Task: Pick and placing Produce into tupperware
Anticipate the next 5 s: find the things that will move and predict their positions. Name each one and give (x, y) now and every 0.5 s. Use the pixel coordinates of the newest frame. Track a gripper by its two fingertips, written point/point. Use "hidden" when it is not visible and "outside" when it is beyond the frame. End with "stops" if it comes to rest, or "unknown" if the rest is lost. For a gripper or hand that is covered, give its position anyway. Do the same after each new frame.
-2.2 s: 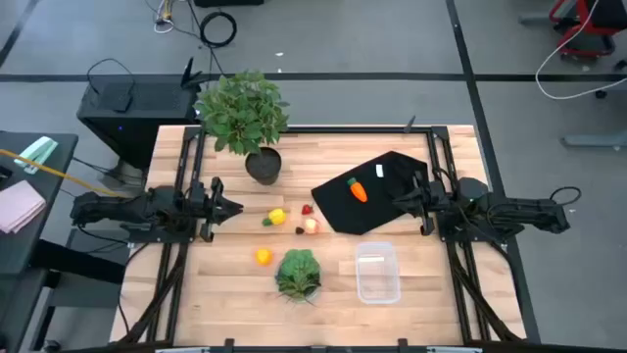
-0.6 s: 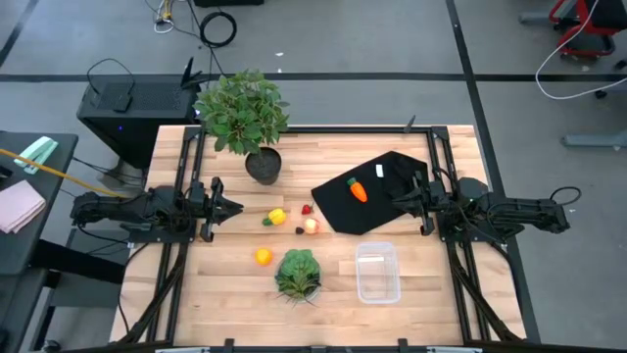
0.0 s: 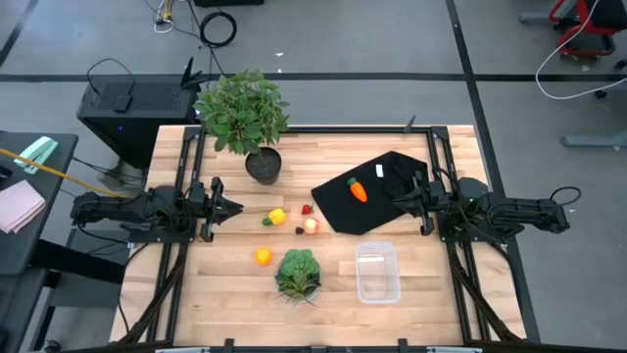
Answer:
robot's left gripper: (243, 207)/(242, 211) (243, 207)/(242, 211) (243, 207)/(242, 210) (242, 199)/(242, 202) (233, 189)/(233, 191) (190, 165)/(188, 168) (206, 161)/(206, 165) (215, 162)/(214, 166) (268, 174)/(268, 177) (264, 179)/(265, 181) (252, 187)/(252, 188)
robot's right gripper: (393, 202)/(392, 200) (392, 202)/(392, 200) (392, 202)/(392, 201) (392, 202)/(392, 200) (396, 198)/(396, 196) (429, 153)/(428, 152) (416, 124)/(416, 123) (418, 117)/(418, 116) (404, 113)/(405, 113) (361, 141)/(364, 137) (358, 164)/(362, 158)

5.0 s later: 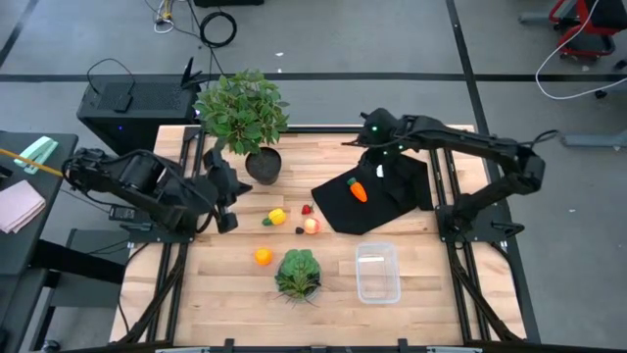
orange toy carrot: (358, 190) (358, 190) (358, 190) (358, 190) (357, 190) (357, 190) (356, 190) (359, 200) (368, 229) (376, 255) (374, 255)
robot's right gripper: (358, 164)/(362, 158) (348, 187)/(356, 174) (353, 192)/(365, 180) (351, 197)/(362, 185) (349, 198)/(360, 187) (351, 197)/(360, 188) (351, 195)/(358, 188) (348, 203)/(354, 196) (383, 246)/(381, 236) (381, 265)/(380, 253) (378, 263)/(377, 251)

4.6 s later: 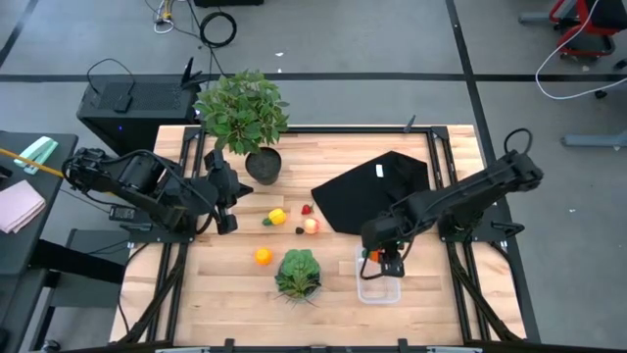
robot's left gripper: (253, 189)/(253, 191) (253, 189)/(253, 191) (253, 189)/(253, 191) (253, 189)/(253, 191) (251, 208)/(252, 209) (263, 243)/(262, 252) (256, 247)/(258, 268) (256, 232)/(259, 257) (261, 227)/(265, 251) (261, 234)/(263, 259) (265, 242)/(263, 268)
robot's right gripper: (380, 264)/(379, 252) (378, 263)/(378, 251) (380, 264)/(379, 250) (379, 264)/(378, 250) (383, 234)/(388, 221) (396, 204)/(402, 191) (400, 197)/(406, 184) (396, 198)/(403, 186) (392, 200)/(399, 189) stops

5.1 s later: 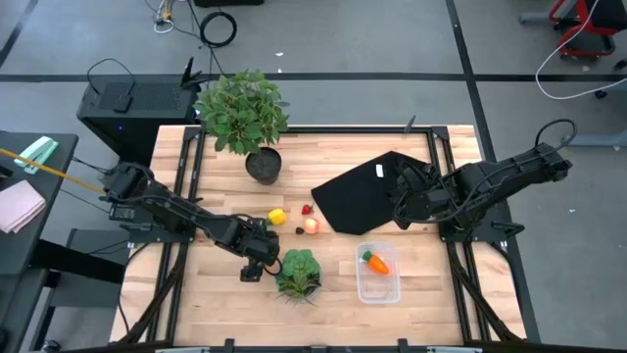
round orange fruit: (263, 257) hidden hidden hidden hidden hidden hidden (315, 216) (348, 226) (367, 241) (371, 254)
robot's left gripper: (265, 243)/(262, 268) (267, 246)/(265, 271) (269, 247)/(267, 271) (269, 250)/(267, 268) (268, 250)/(267, 267) (268, 245)/(267, 262) (282, 228)/(281, 248) (326, 197)/(327, 218) (353, 219)/(353, 240) (374, 232)/(376, 252) (377, 243)/(378, 262)
robot's right gripper: (389, 200)/(397, 189) (389, 200)/(397, 189) (389, 200)/(397, 189) (389, 200)/(397, 189) (389, 200)/(397, 189) (390, 200)/(397, 189) (390, 200)/(397, 189) (390, 200)/(397, 188) (398, 177)/(407, 167) (397, 170)/(406, 160) (396, 170)/(406, 160)

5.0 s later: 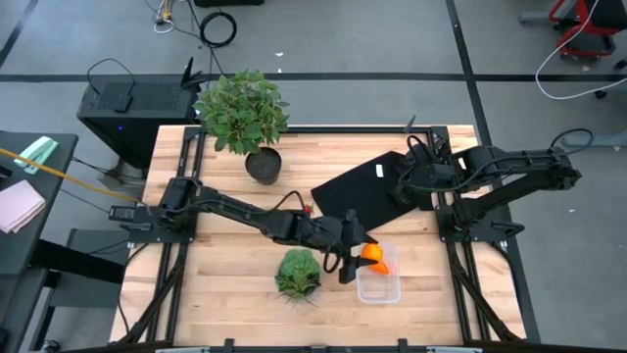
round orange fruit: (371, 254) (371, 255) (371, 251) (369, 252) (368, 255) (368, 253) (368, 256) (367, 267) stops
robot's left gripper: (377, 243)/(378, 262) (376, 245)/(377, 262) (376, 241)/(378, 258) (373, 241)/(375, 258) (372, 249)/(373, 266) (374, 245)/(375, 262) (373, 244)/(373, 263) (373, 242)/(374, 261) (356, 235)/(356, 254) (290, 216)/(295, 232) (259, 209)/(268, 224)

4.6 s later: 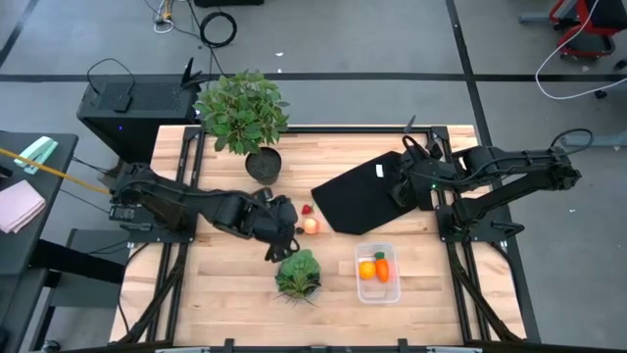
yellow bell pepper: hidden hidden (275, 217) (275, 217) (275, 217) (275, 217) (275, 217) (275, 217) (275, 218) (276, 218) (293, 213)
robot's left gripper: (285, 216)/(291, 233) (255, 211)/(265, 225) (250, 219)/(257, 230) (252, 212)/(260, 227) (261, 200)/(269, 218) (268, 203)/(276, 222) (275, 208)/(283, 227) (276, 210)/(284, 229) (277, 211)/(283, 226) (277, 212)/(283, 224) (294, 208)/(299, 221)

